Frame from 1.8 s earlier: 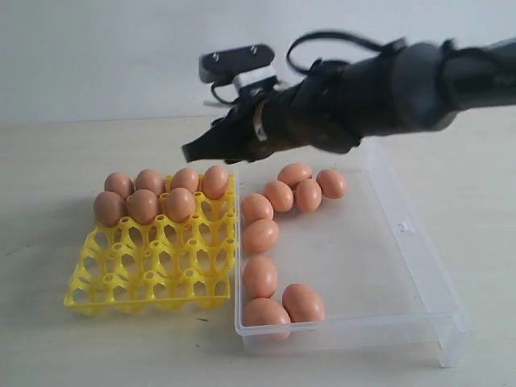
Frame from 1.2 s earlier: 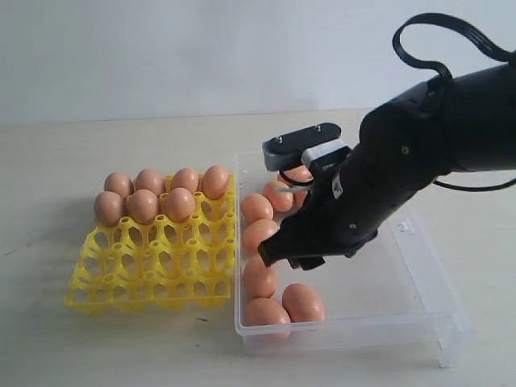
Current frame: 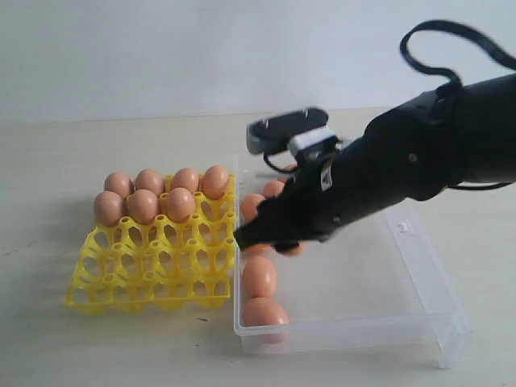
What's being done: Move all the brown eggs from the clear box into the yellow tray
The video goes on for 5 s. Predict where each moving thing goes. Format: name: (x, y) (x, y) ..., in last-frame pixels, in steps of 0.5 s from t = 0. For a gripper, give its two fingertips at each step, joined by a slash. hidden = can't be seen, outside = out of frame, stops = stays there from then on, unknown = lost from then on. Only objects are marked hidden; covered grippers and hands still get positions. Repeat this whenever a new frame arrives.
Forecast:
brown egg: (288, 239) hidden hidden (212, 206) stops
robot's right gripper: (263, 245)/(297, 230) (179, 176)/(208, 158) (196, 179)/(225, 163) (226, 144)/(249, 132) (289, 231)/(296, 228) (243, 257)/(277, 246) (243, 262)/(277, 251) (243, 274)/(280, 261) (245, 275)/(278, 264) (239, 231)/(271, 215) (218, 187)/(246, 163)

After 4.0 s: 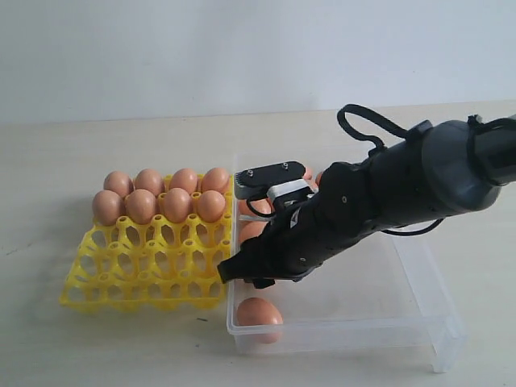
brown egg: hidden hidden hidden (191, 188) (137, 191) (84, 195) (89, 187) (100, 206) (80, 196) (79, 196) (77, 203)
robot's right gripper: (245, 275)/(278, 264) (239, 231)/(271, 215) (218, 187)/(246, 163) (212, 203)/(233, 173) (203, 222)/(220, 192) (61, 209)/(94, 185) (66, 198)/(101, 177) (82, 198)/(117, 183) (67, 215)/(102, 197) (72, 211)/(107, 197) (65, 219)/(101, 207)

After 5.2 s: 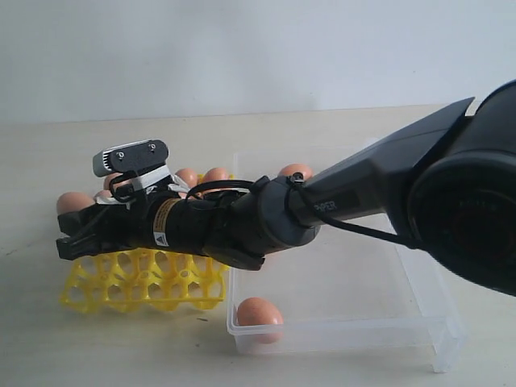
brown egg: (76, 207) (84, 218) (92, 228) (95, 232) stops
brown egg: hidden hidden (330, 185) (330, 185) (331, 185) (332, 186) (334, 187) (286, 153) (179, 145) (119, 201) (109, 195)
robot's right gripper: (64, 223)/(98, 210) (69, 230)/(103, 215) (60, 211)/(104, 193) (300, 178)/(304, 174) (312, 171)/(346, 155) (311, 176)/(345, 165) (316, 192)/(345, 184) (285, 129)/(316, 124) (123, 157)/(157, 139) (102, 222)/(133, 204) (88, 203)/(120, 193)

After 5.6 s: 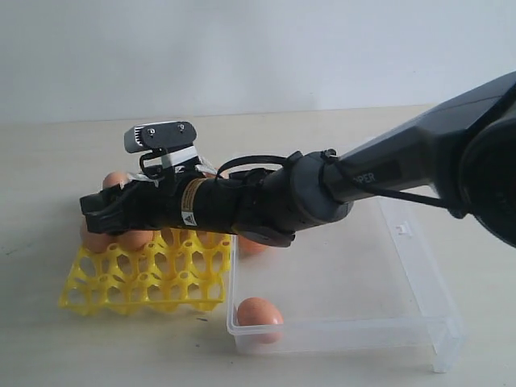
brown egg: hidden (305, 198) (305, 198) (305, 199) (308, 190) (310, 173) hidden hidden (172, 233) stops
robot's right gripper: (87, 203)/(129, 190) (256, 147)/(257, 146) (296, 175)/(324, 174) (294, 177)/(325, 179) (293, 192)/(322, 193) (244, 114)/(276, 112) (132, 181)/(165, 164) (133, 218)/(163, 199) (141, 206)/(177, 184) (223, 169)/(251, 156) (292, 147)/(325, 145)

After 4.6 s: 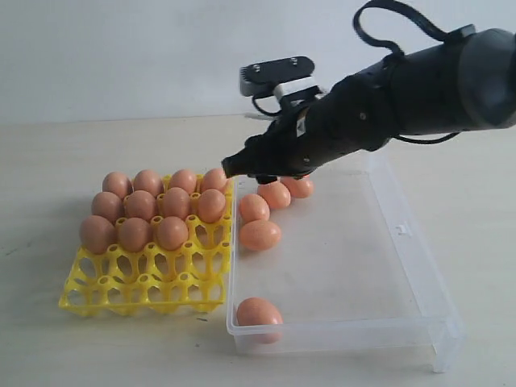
brown egg: (297, 184) (297, 184) (291, 164) (285, 145) hidden hidden (209, 228) stops
brown egg: (260, 235) (260, 235) (264, 255) (268, 274) (262, 260) (254, 249) stops
robot's right gripper: (247, 171)/(279, 161) (288, 155)/(320, 152) (276, 178)/(306, 174) (266, 145)/(296, 141) (161, 193)/(195, 179) (173, 209)/(205, 196) (181, 203)/(212, 191) (182, 178)/(220, 163) (266, 149)/(306, 141) (254, 170)/(288, 158) (249, 194)/(281, 182)

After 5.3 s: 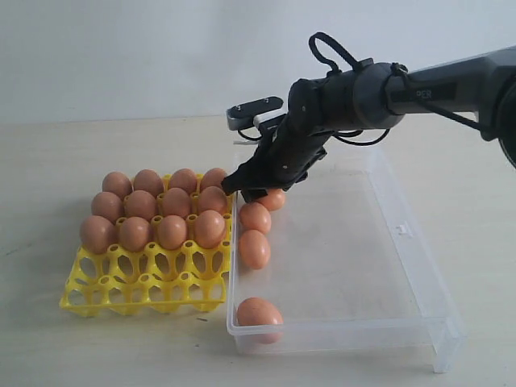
brown egg: (268, 198) hidden hidden hidden hidden hidden (88, 264) stops
brown egg: (255, 218) (256, 216) (256, 215) hidden hidden hidden (254, 218) (254, 218) (254, 218) (255, 220) (256, 204)
robot's right gripper: (247, 198)/(274, 187) (249, 172)/(278, 161) (116, 176)/(155, 160) (36, 228)/(77, 218) (42, 244)/(81, 235) (40, 233)/(82, 226) (182, 167)/(220, 147) (262, 179)/(296, 165) (242, 207)/(274, 195) (239, 227)/(270, 216) (234, 194)/(263, 184)

